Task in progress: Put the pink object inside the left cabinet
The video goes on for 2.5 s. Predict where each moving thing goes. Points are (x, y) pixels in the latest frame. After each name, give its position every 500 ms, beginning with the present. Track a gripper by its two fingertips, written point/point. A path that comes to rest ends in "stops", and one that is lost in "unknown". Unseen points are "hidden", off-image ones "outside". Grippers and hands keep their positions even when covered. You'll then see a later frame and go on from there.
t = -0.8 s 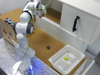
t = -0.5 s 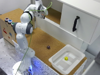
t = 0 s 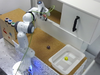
red cube: (45, 16) (47, 16) (50, 16) stops
gripper: (46, 15)/(44, 15) (49, 15)/(47, 14) (50, 15)/(49, 14) (50, 14)/(46, 12) (45, 12)/(41, 10) (38, 16)/(34, 15)

